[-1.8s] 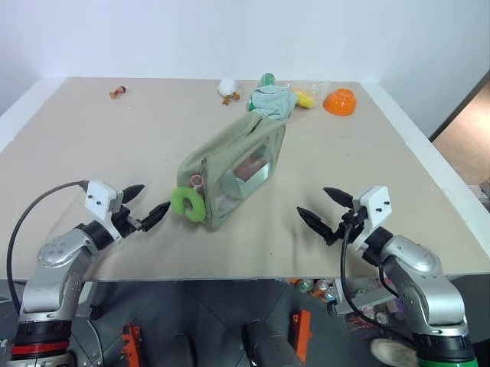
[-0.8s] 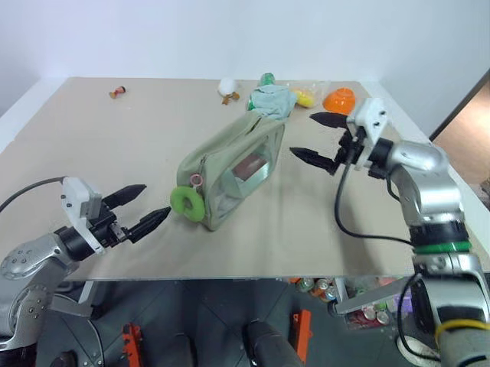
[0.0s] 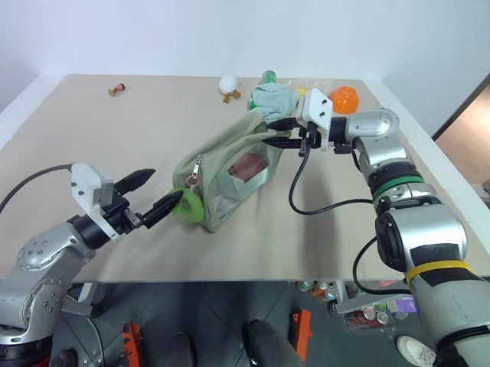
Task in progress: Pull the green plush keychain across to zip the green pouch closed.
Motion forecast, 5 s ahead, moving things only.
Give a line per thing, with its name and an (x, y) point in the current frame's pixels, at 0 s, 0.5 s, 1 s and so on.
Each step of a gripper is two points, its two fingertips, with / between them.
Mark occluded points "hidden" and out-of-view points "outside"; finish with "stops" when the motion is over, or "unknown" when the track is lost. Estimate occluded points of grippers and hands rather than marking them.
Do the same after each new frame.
green pouch with clear window: (230, 169) (235, 165) (247, 167) (252, 170) (256, 172) (259, 173) stops
green plush keychain: (187, 203) (174, 177) (180, 164) (184, 163) (189, 162) (192, 162) (193, 158) (195, 157) (196, 158) (197, 156) (200, 126)
left gripper: (155, 170)/(184, 191) (159, 161)/(185, 182) (160, 159)/(186, 180) (159, 159)/(184, 182) (162, 160)/(186, 183) (165, 161)/(189, 184) (160, 153)/(184, 170) (159, 145)/(184, 158) (170, 143)/(192, 156) (183, 143)/(195, 153) (194, 118)/(198, 124)
right gripper: (266, 126)/(262, 141) (275, 137)/(271, 146) (285, 150)/(281, 160) (290, 160)/(283, 171) (302, 159)/(289, 177) (313, 158)/(295, 180) (313, 162)/(302, 172) (312, 167)/(306, 172) stops

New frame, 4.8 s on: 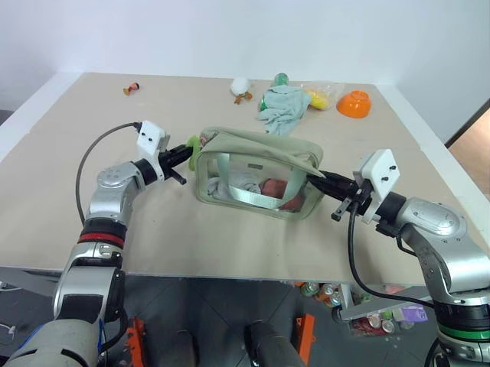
green plush keychain: (196, 151) (205, 89) (244, 129) (252, 141) (253, 141) (250, 140) (250, 140) (250, 140) (251, 141) stops
left gripper: (189, 145)/(193, 150) (201, 77)/(204, 84) (241, 117)/(243, 124) (243, 117)/(247, 140) (213, 103)/(228, 138) (177, 108)/(198, 136) (196, 146)/(213, 166) (203, 151)/(208, 156) (205, 156)/(209, 160) (206, 161)/(211, 165) (208, 163)/(211, 167)
right gripper: (312, 171)/(306, 176) (312, 171)/(307, 177) (312, 173)/(306, 178) (311, 173)/(307, 178) (310, 172)/(305, 178) (308, 173)/(304, 178) (308, 173)/(303, 179) (304, 169)/(298, 177) (283, 151)/(273, 172) (262, 132)/(248, 166) (252, 124)/(237, 161)

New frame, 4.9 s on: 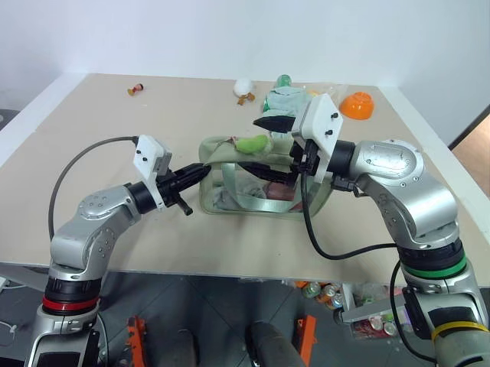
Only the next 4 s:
green plush keychain: (251, 144) (252, 145) (252, 146) (301, 140) (346, 138) (367, 150) (354, 169) (341, 187) (336, 201)
right gripper: (253, 122)/(237, 163) (251, 131)/(241, 155) (250, 141)/(246, 147) (306, 129)/(303, 135) (358, 125)/(354, 131) (379, 134)/(375, 139) (364, 155)/(359, 159) (349, 176)/(344, 180) (344, 190)/(339, 194)

